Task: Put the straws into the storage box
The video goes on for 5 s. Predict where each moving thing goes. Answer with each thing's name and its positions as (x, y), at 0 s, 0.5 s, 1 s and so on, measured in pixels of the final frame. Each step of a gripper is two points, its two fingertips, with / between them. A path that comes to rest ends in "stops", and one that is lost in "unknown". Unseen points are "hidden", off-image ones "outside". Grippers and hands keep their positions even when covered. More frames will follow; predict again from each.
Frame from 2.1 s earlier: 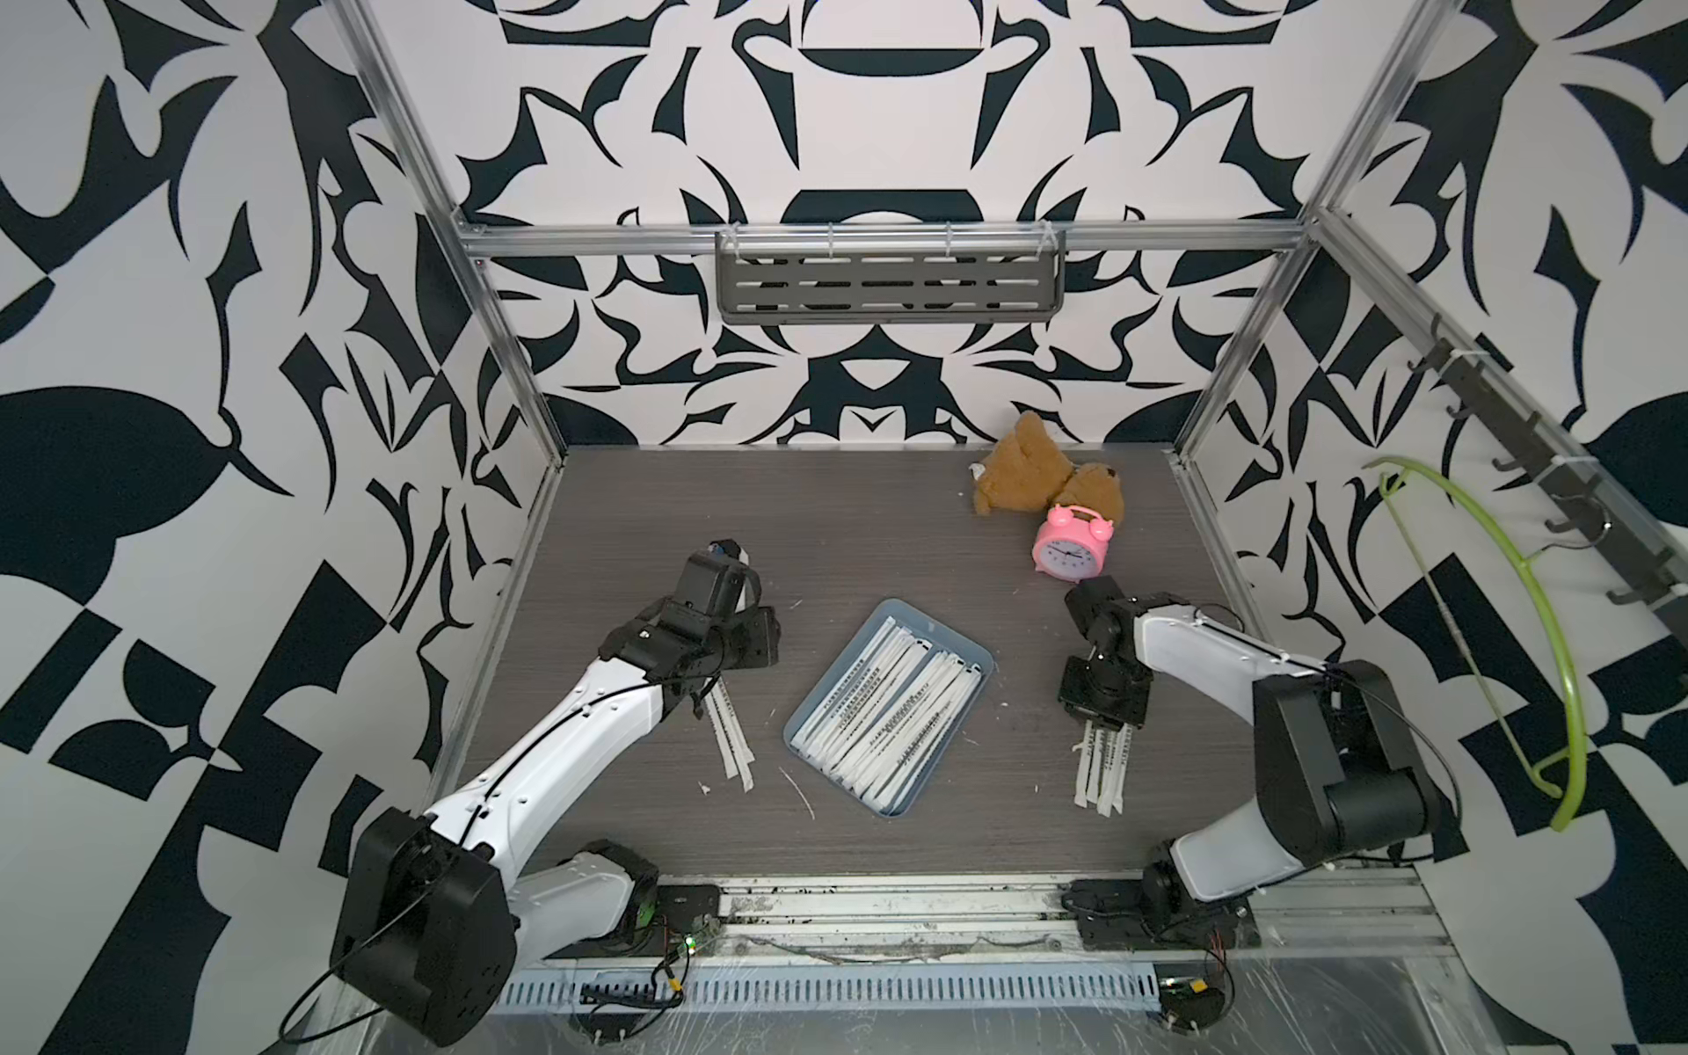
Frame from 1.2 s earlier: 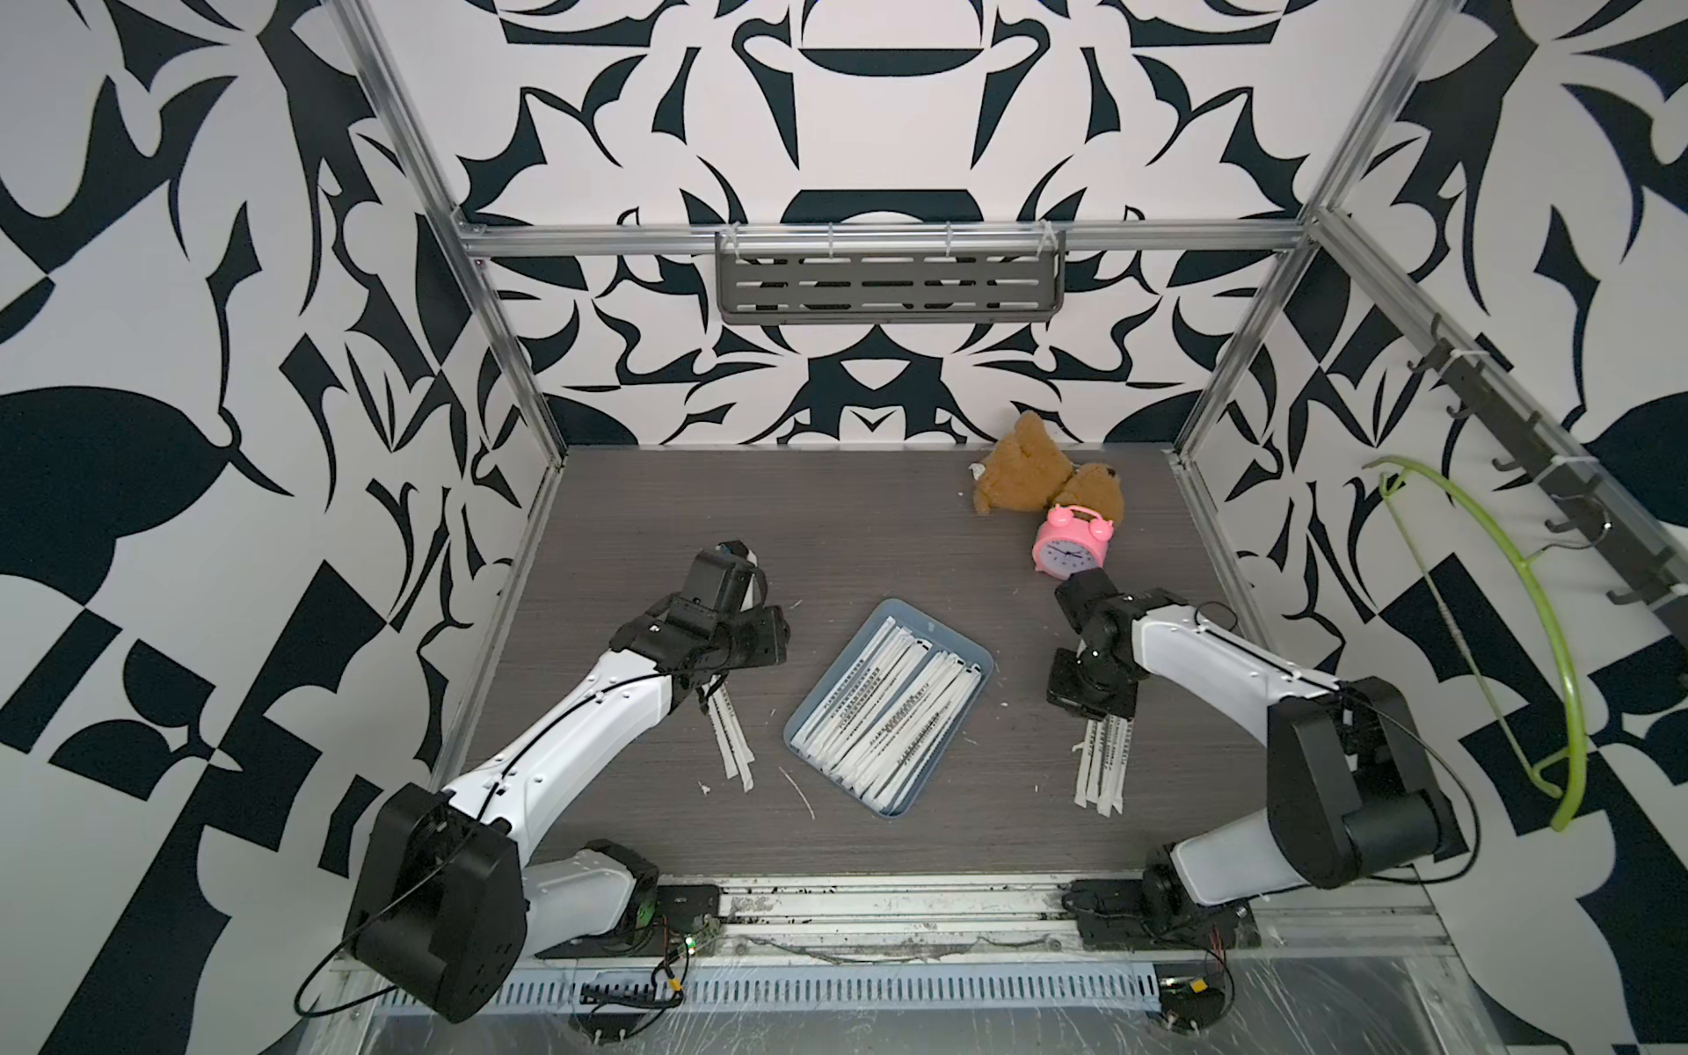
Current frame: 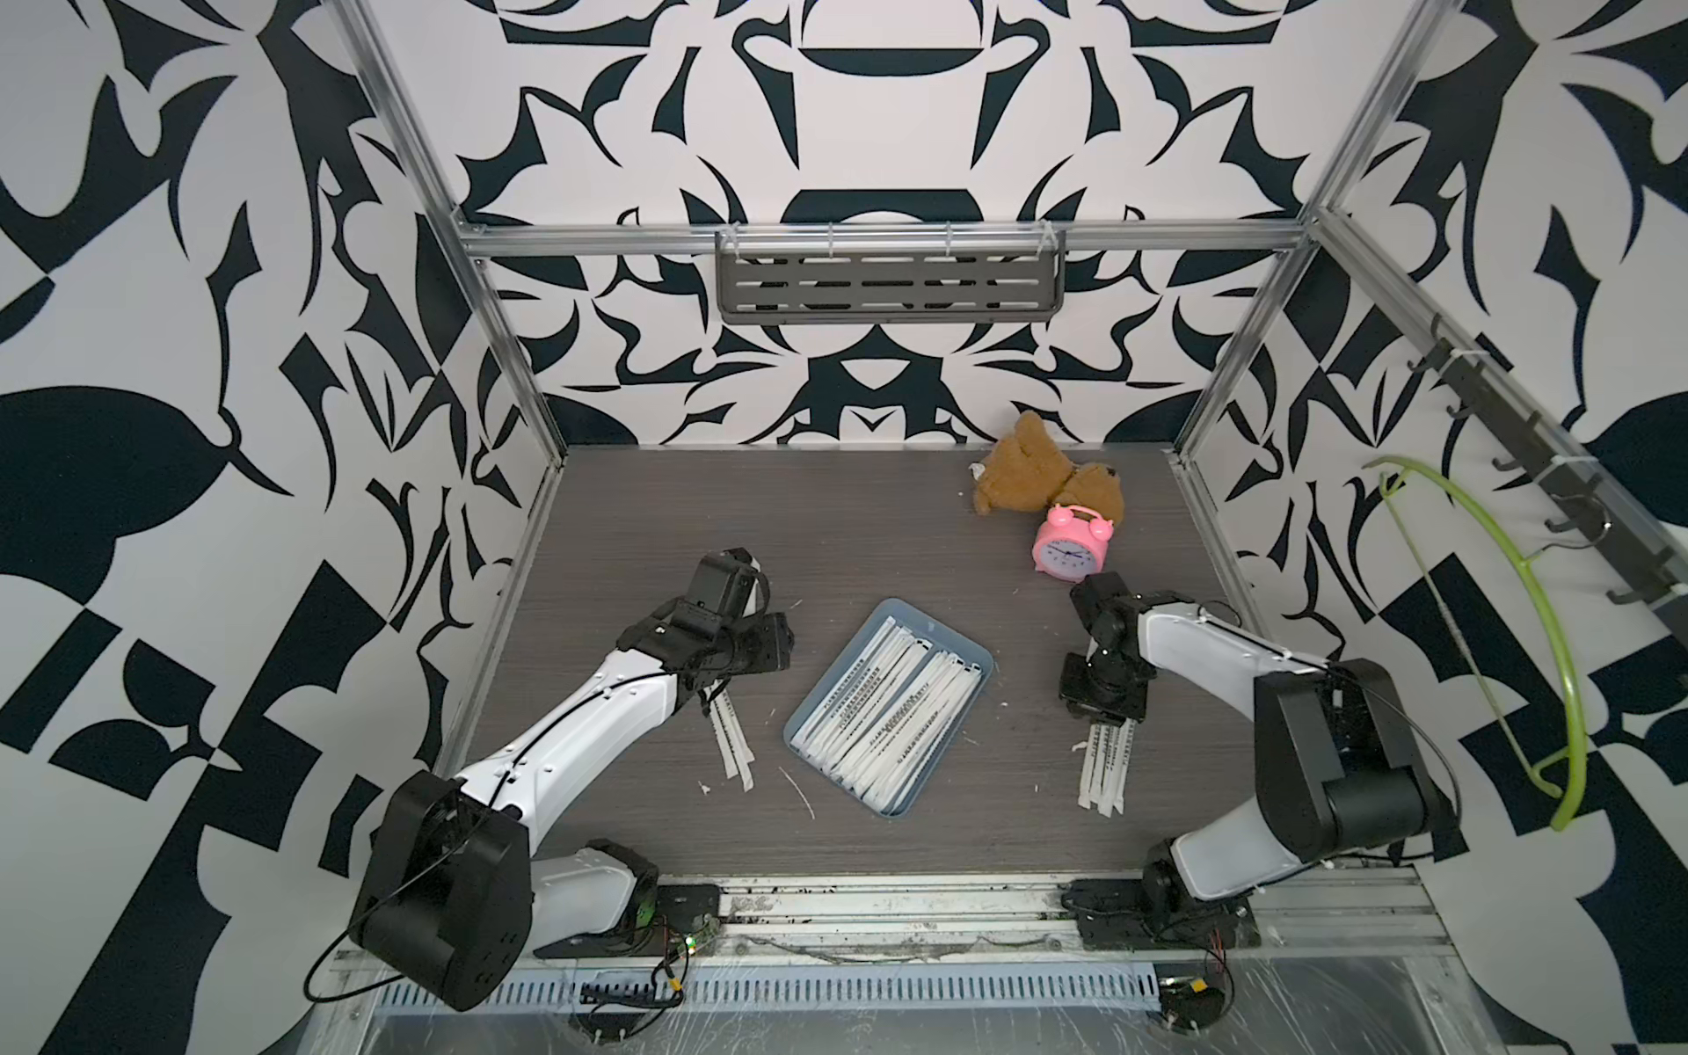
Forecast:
white wrapped straw: (1094, 728) (1094, 728) (1084, 723) (923, 688) (903, 698) (883, 707) stops
robot's left gripper: (755, 644)/(792, 640) (757, 645)/(793, 641) (756, 645)/(792, 640) (748, 644)/(784, 640) (745, 653)/(782, 649) (744, 654)/(781, 649) (711, 665)/(748, 655) (721, 664)/(757, 654) (725, 662)/(760, 651) (724, 673)/(758, 661) (698, 716)/(721, 706)
robot's right gripper: (1076, 715)/(1092, 720) (1085, 715)/(1099, 721) (1082, 716)/(1084, 716) (940, 656)/(940, 656) (913, 692)/(913, 692) (901, 686)/(913, 696) (910, 661)/(923, 669) (927, 658)/(943, 664) (924, 673)/(927, 675) (909, 669)/(922, 675) (920, 651)/(935, 656)

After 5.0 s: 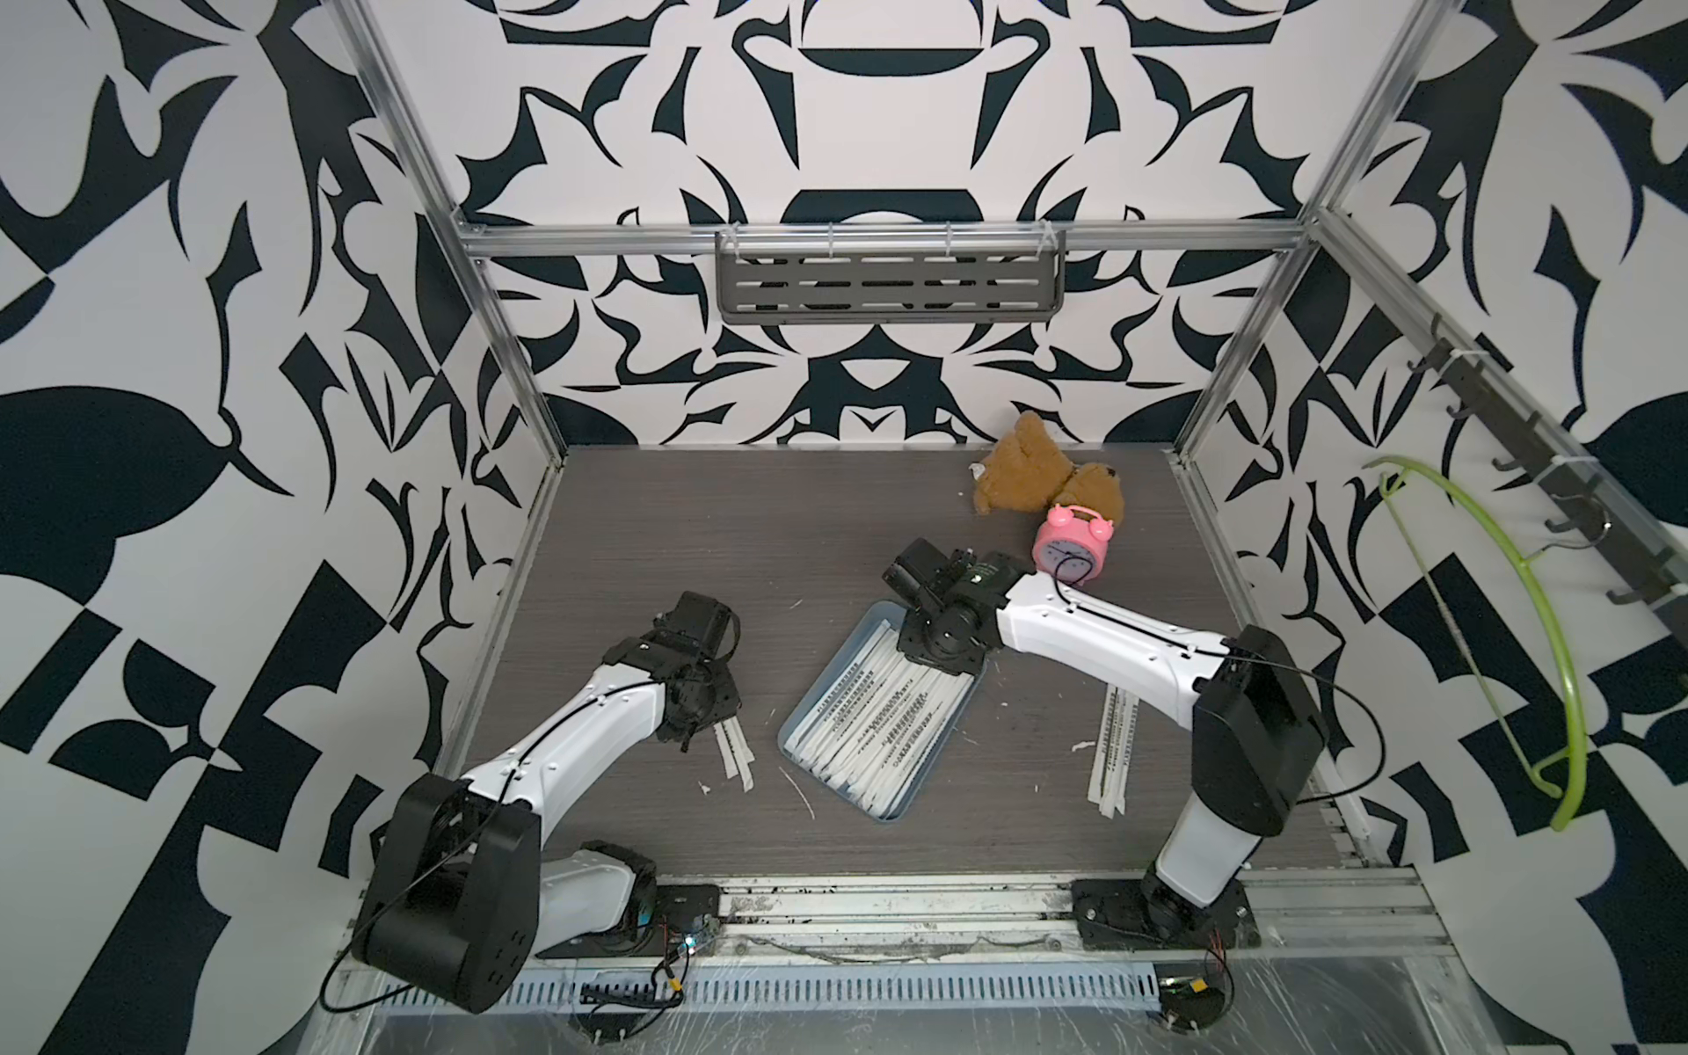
white wrapped straw: (715, 707) (715, 707) (710, 692) (706, 654) (796, 648) (852, 670) (850, 682) stops
robot's left gripper: (698, 716)/(721, 706) (700, 721)/(717, 715) (709, 718)/(712, 717) (692, 687)/(693, 687) (837, 654)/(838, 655) (848, 700)/(849, 700) (833, 706)/(834, 707) (826, 693)/(835, 698) (809, 627)/(840, 642) (715, 588)/(787, 599) (726, 616)/(789, 618)
robot's right gripper: (920, 651)/(935, 656) (927, 654)/(941, 659) (928, 653)/(942, 657) (936, 645)/(950, 650) (1015, 609)/(1028, 616) (1018, 622)/(1031, 628) (1015, 622)/(1028, 629) (1014, 622)/(1027, 628) (1061, 657)/(1079, 664) (1115, 676)/(1134, 685) (1106, 699)/(1121, 706)

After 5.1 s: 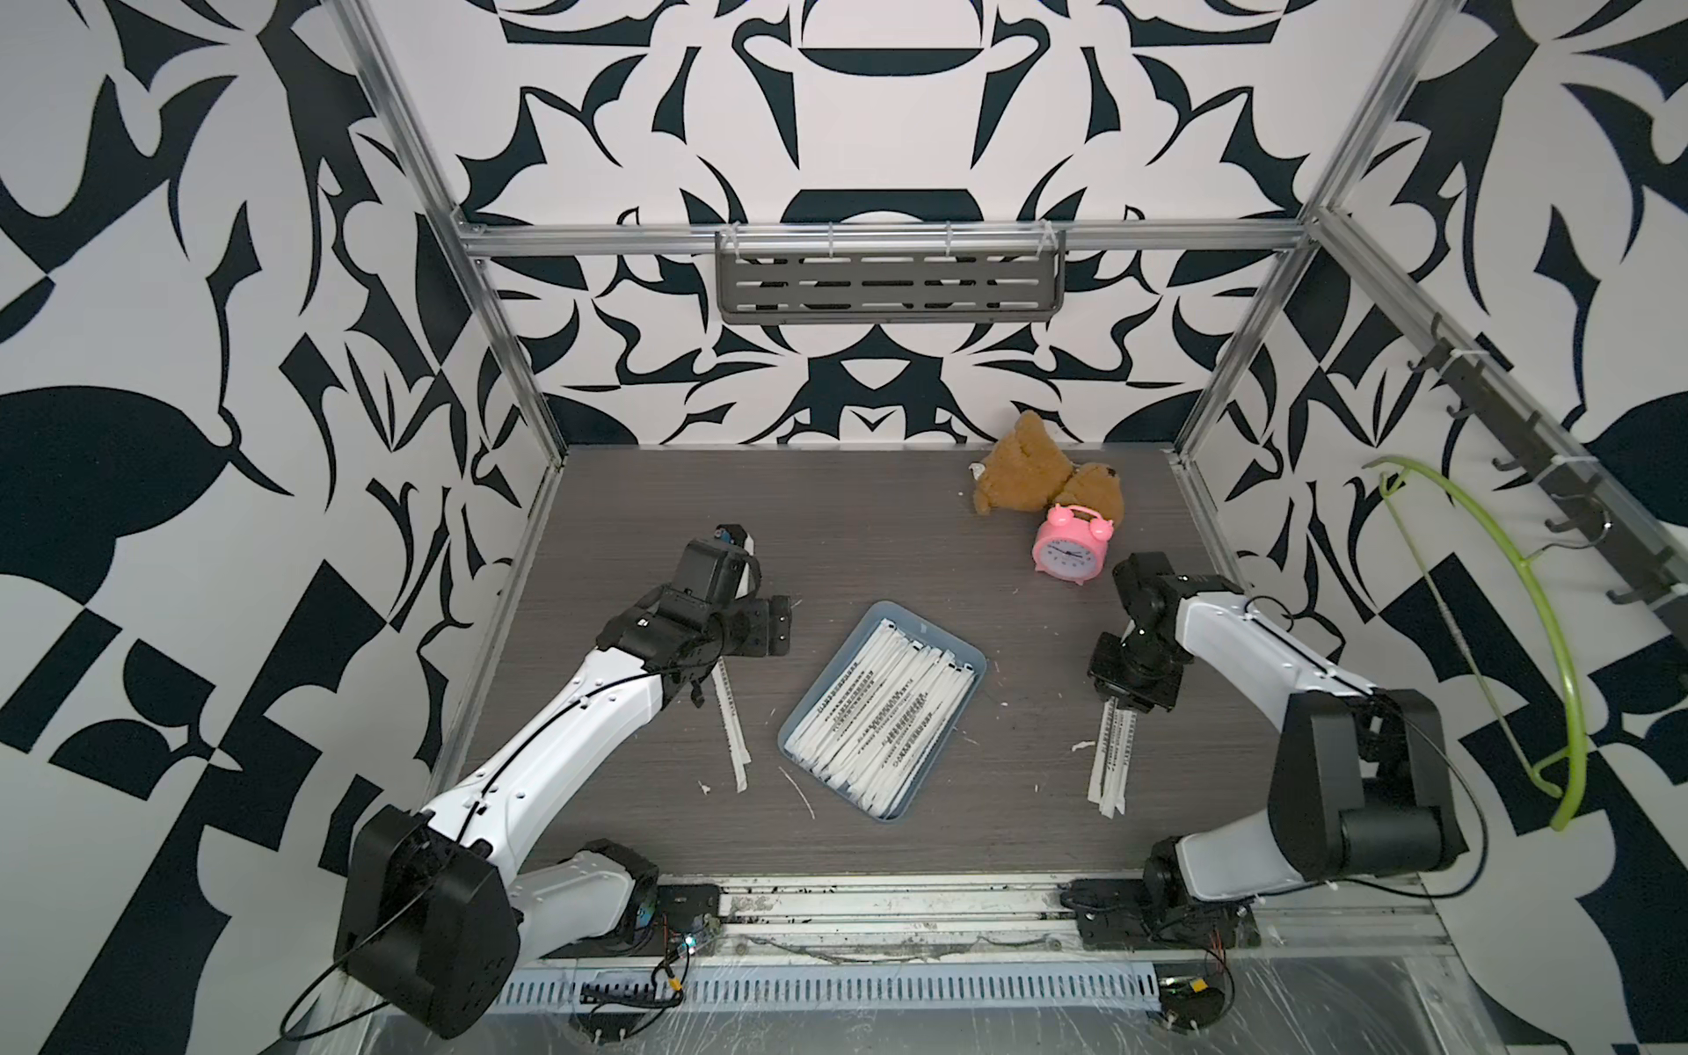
white wrapped straw: (1105, 725) (1102, 722) (1056, 701) (954, 681) (870, 695) stops
robot's left gripper: (727, 616)/(789, 618) (731, 619)/(792, 621) (729, 619)/(789, 621) (706, 634)/(765, 628) (702, 635)/(761, 629) (692, 647)/(746, 636) (670, 662)/(713, 644) (693, 688)/(714, 679) (704, 701)/(723, 695) (709, 701)/(714, 700) (701, 682)/(703, 681)
robot's right gripper: (1102, 698)/(1117, 705) (1095, 711)/(1110, 717) (1088, 711)/(1089, 711) (929, 645)/(929, 645) (870, 678)/(870, 678) (858, 679)/(865, 684) (865, 657)/(874, 664) (904, 641)/(915, 646) (910, 638)/(921, 643) stops

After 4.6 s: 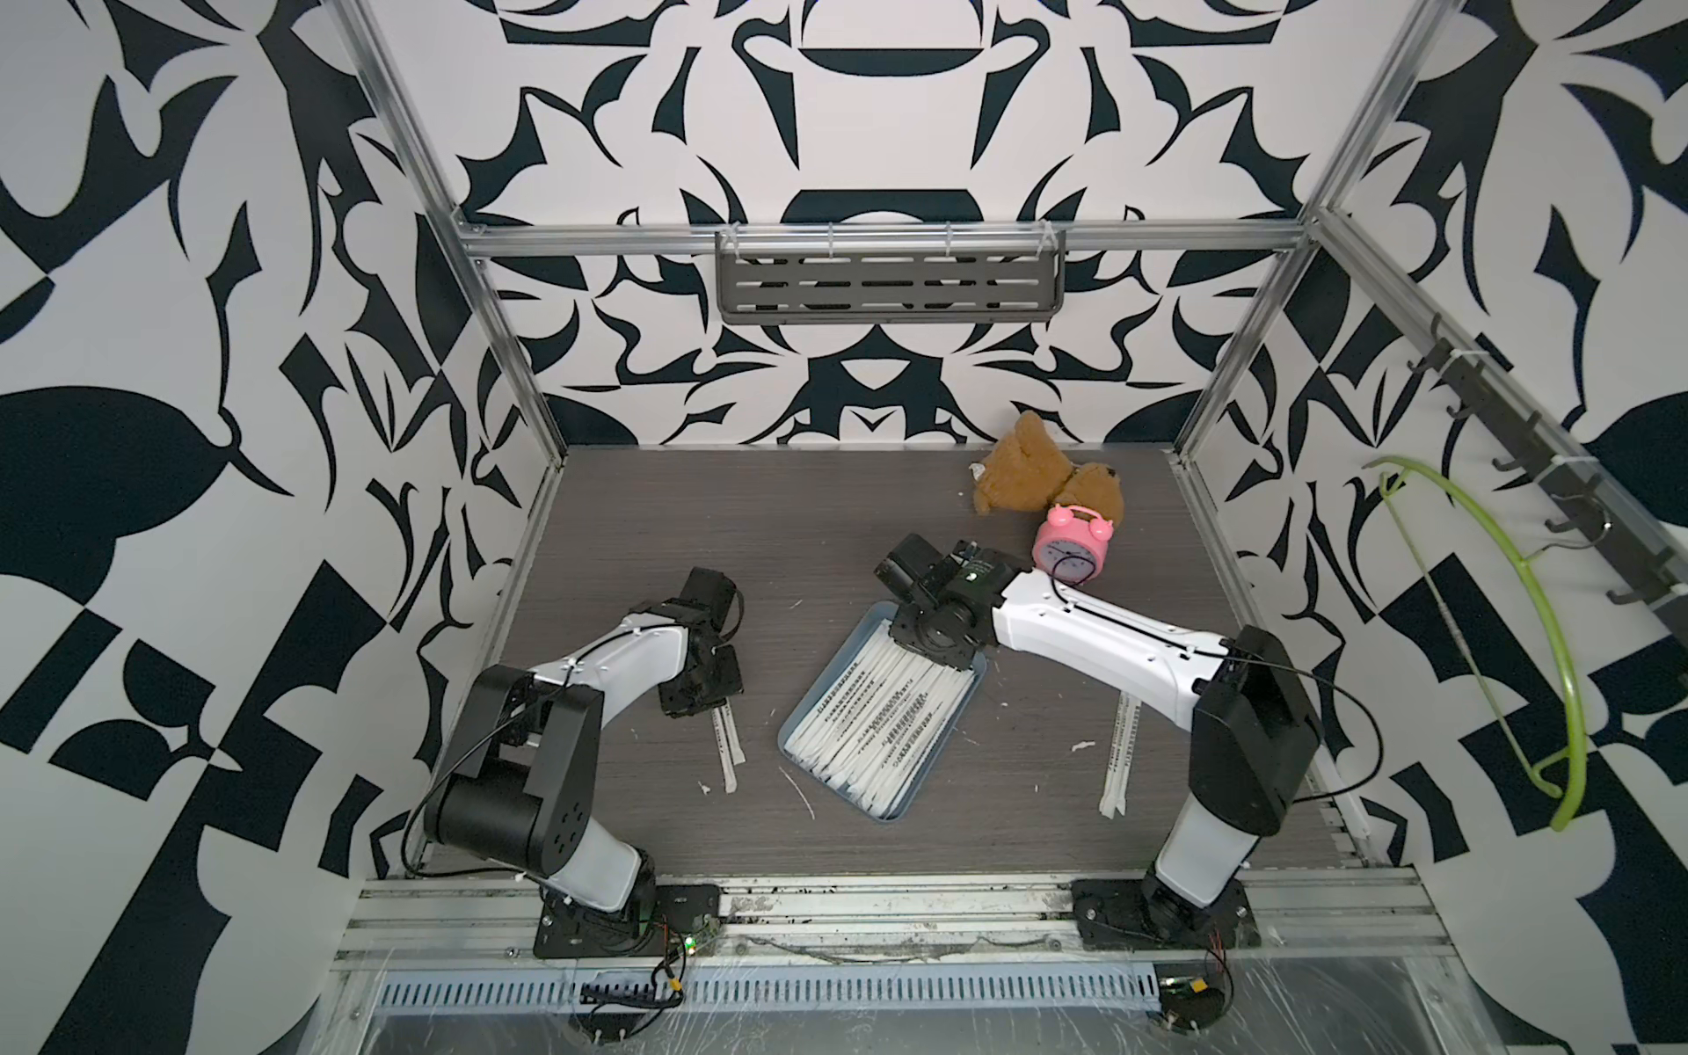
white wrapped straw: (717, 715) (705, 690) (798, 636) (869, 643) (862, 668) stops
white wrapped straw: (1121, 738) (1121, 738) (1121, 738) (1121, 738) (1121, 738) (1121, 738) (1121, 738) (1121, 738) (1121, 738) (1139, 742) (1158, 746)
white wrapped straw: (1129, 736) (1129, 736) (1129, 736) (1129, 736) (1129, 736) (1129, 736) (1129, 736) (1129, 736) (1129, 736) (1155, 745) (1182, 754)
robot's left gripper: (709, 701)/(712, 700) (699, 673)/(700, 673) (838, 612)/(839, 612) (863, 659)/(864, 660) (852, 673)/(854, 674) (846, 667)/(857, 673) (770, 593)/(806, 600) (667, 634)/(736, 623) (669, 623)/(740, 610) (683, 623)/(750, 611) (692, 623)/(756, 611)
robot's right gripper: (916, 637)/(926, 642) (920, 645)/(929, 650) (982, 622)/(991, 628) (999, 628)/(1008, 633) (999, 629)/(1007, 634) (999, 629)/(1007, 634) (1002, 630)/(1009, 634) (1102, 687)/(1118, 695) (1109, 707)/(1124, 716) (1106, 712)/(1120, 719) (1076, 705)/(1089, 712)

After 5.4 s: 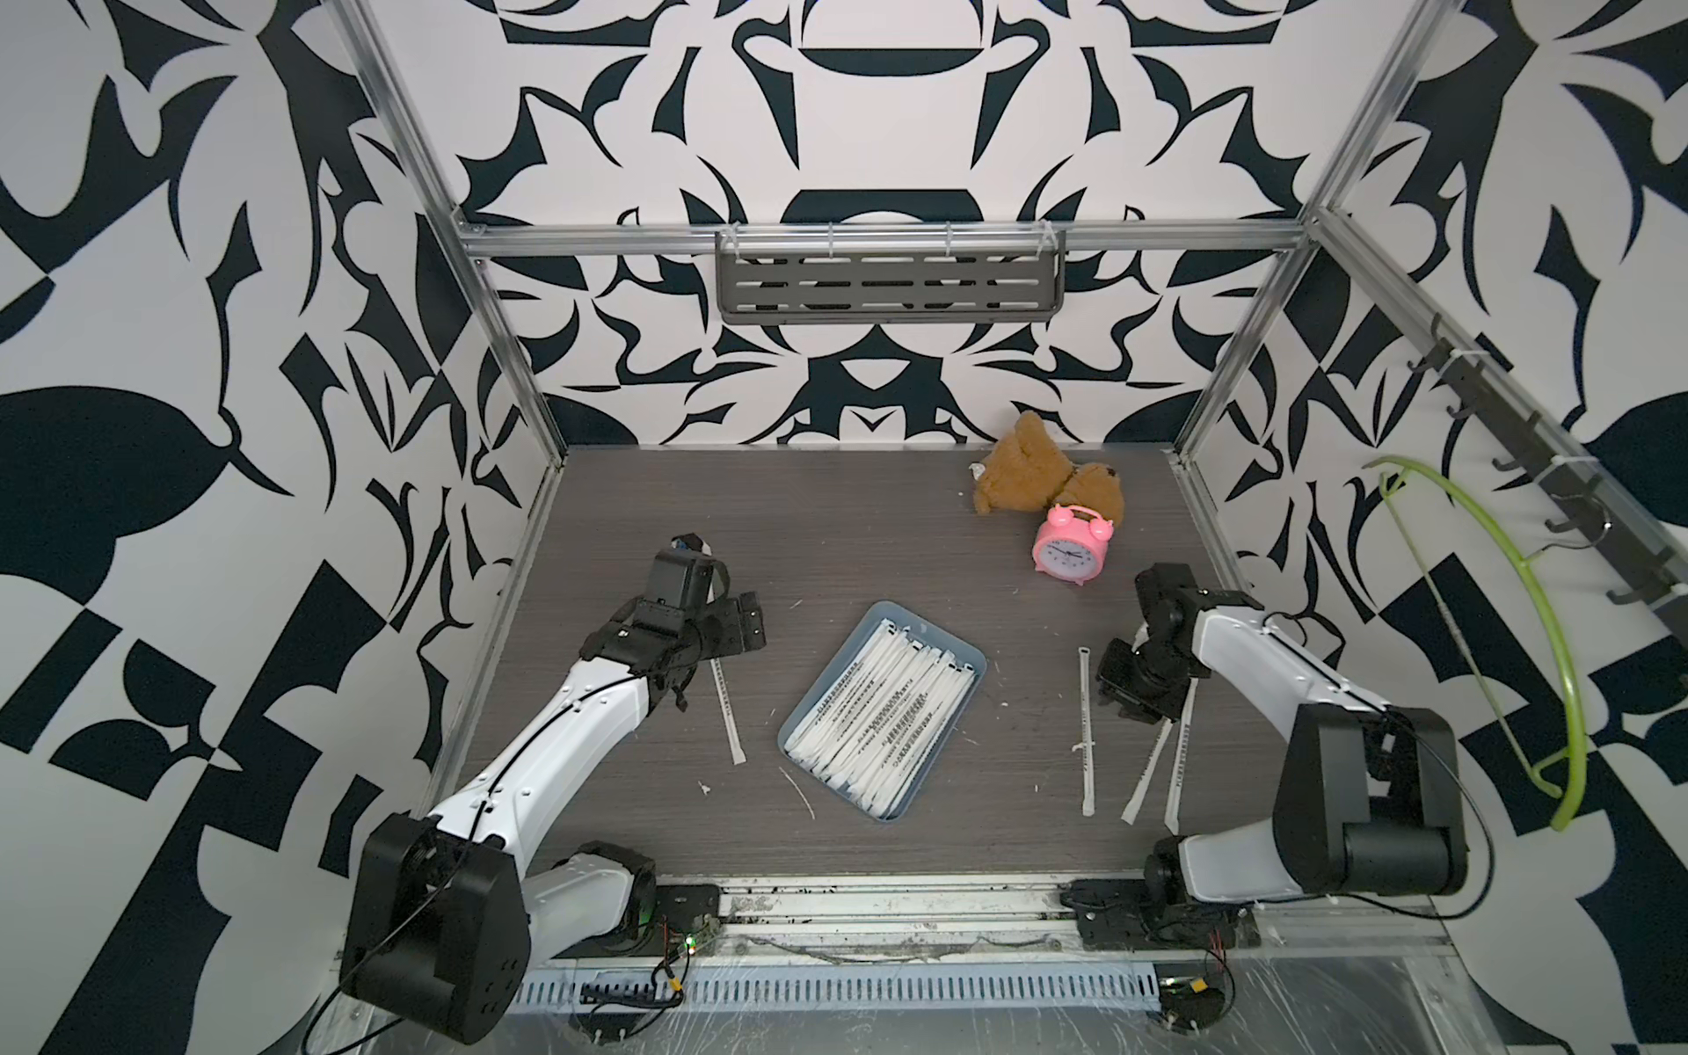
white wrapped straw: (1087, 731) (1087, 731) (1068, 718) (959, 683) (888, 706) (876, 712) stops
robot's left gripper: (696, 626)/(759, 615) (698, 627)/(761, 615) (699, 629)/(762, 617) (701, 630)/(764, 618) (704, 628)/(767, 617) (706, 627)/(768, 616) (709, 628)/(765, 617) (711, 661)/(744, 649) (714, 691)/(732, 685) (720, 691)/(725, 689) (726, 663)/(727, 663)
robot's right gripper: (1099, 702)/(1118, 713) (1081, 712)/(1101, 720) (1077, 716)/(1077, 716) (953, 659)/(953, 659) (897, 675)/(897, 675) (869, 694)/(869, 694) (856, 694)/(864, 701) (871, 669)/(884, 678) (920, 652)/(934, 660) stops

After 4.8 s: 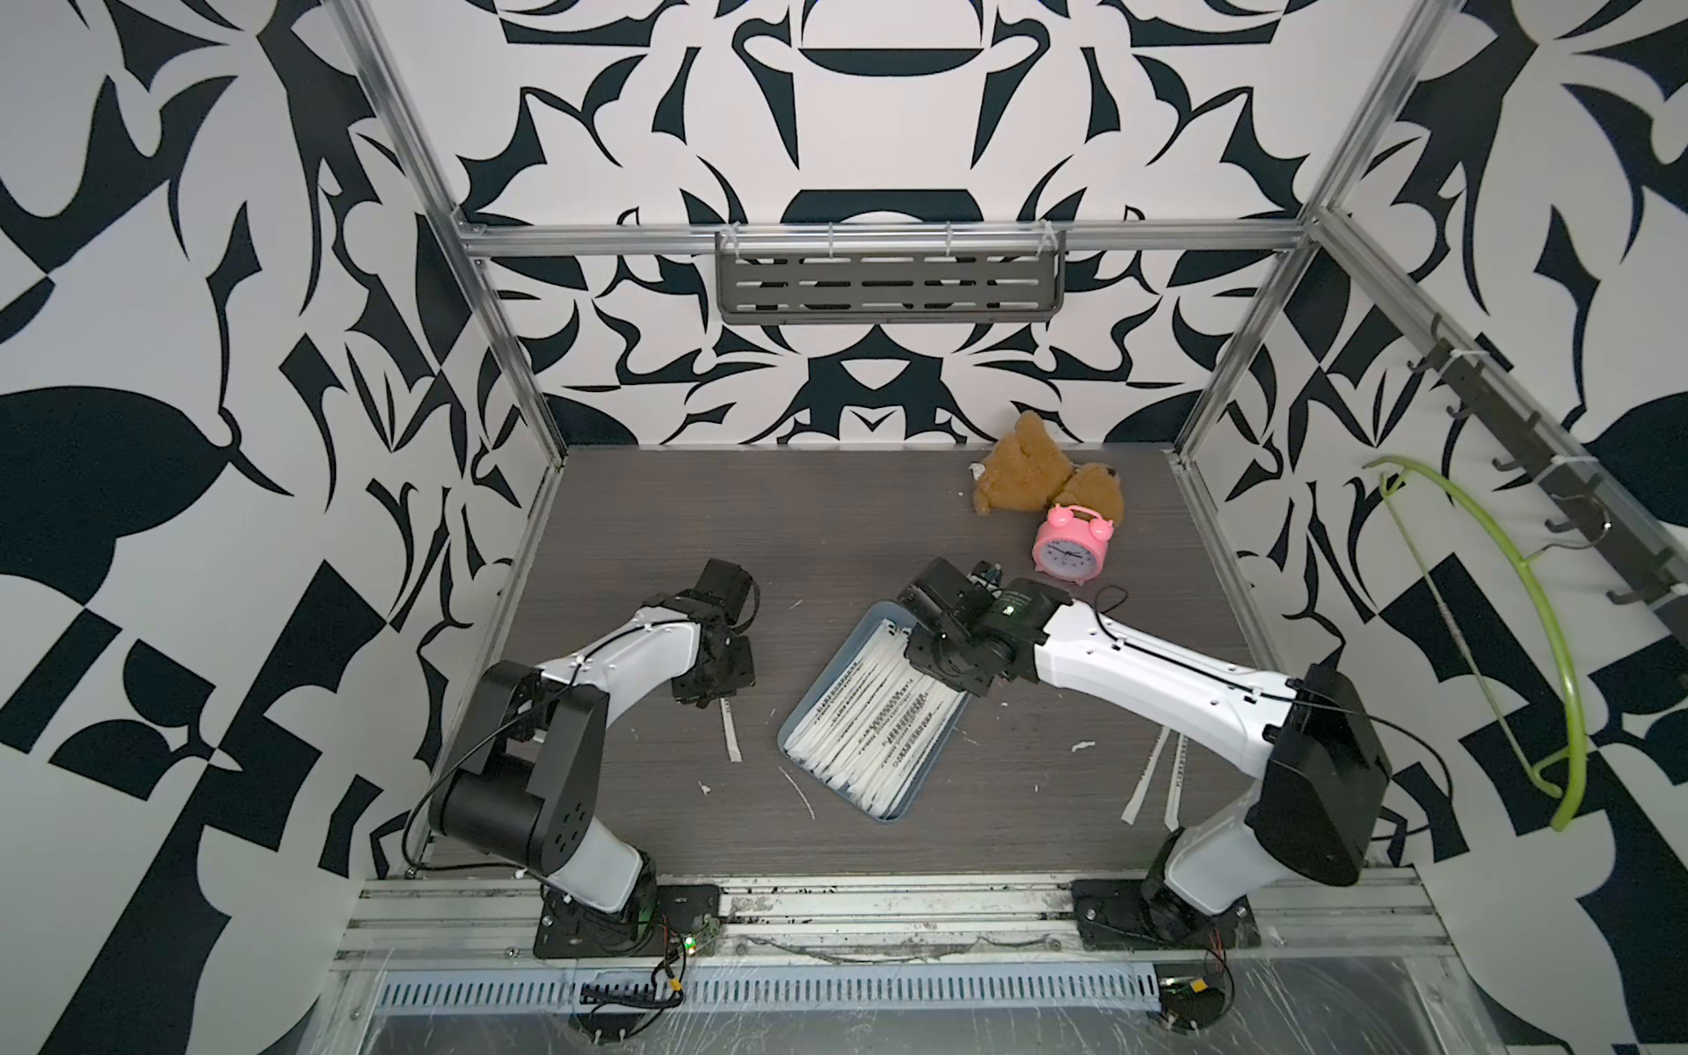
white wrapped straw: (723, 688) (802, 664) (849, 667) (850, 685) stops
white wrapped straw: (1158, 746) (1158, 746) (1158, 746) (1158, 746) (1158, 746) (1158, 746) (1158, 746) (1153, 744) (1134, 736) (1126, 726) (1042, 702)
white wrapped straw: (1182, 754) (1182, 754) (1182, 754) (1182, 754) (1182, 754) (1182, 754) (1182, 754) (1173, 750) (1139, 736) (1128, 729) (1045, 702)
robot's left gripper: (723, 686)/(724, 686) (787, 646)/(788, 646) (854, 682)/(854, 682) (841, 705)/(842, 706) (834, 690)/(846, 698) (772, 605)/(827, 627) (728, 600)/(787, 610) (731, 604)/(790, 612) (738, 609)/(797, 616) (740, 611)/(798, 618) (732, 626)/(787, 627)
robot's right gripper: (924, 656)/(937, 663) (926, 656)/(938, 663) (953, 646)/(965, 653) (955, 647)/(967, 654) (961, 647)/(973, 653) (1103, 671)/(1124, 685) (1184, 701)/(1218, 737) (1156, 726)/(1181, 755) (1121, 726)/(1137, 745) (1122, 731)/(1125, 734) (1040, 697)/(1042, 699)

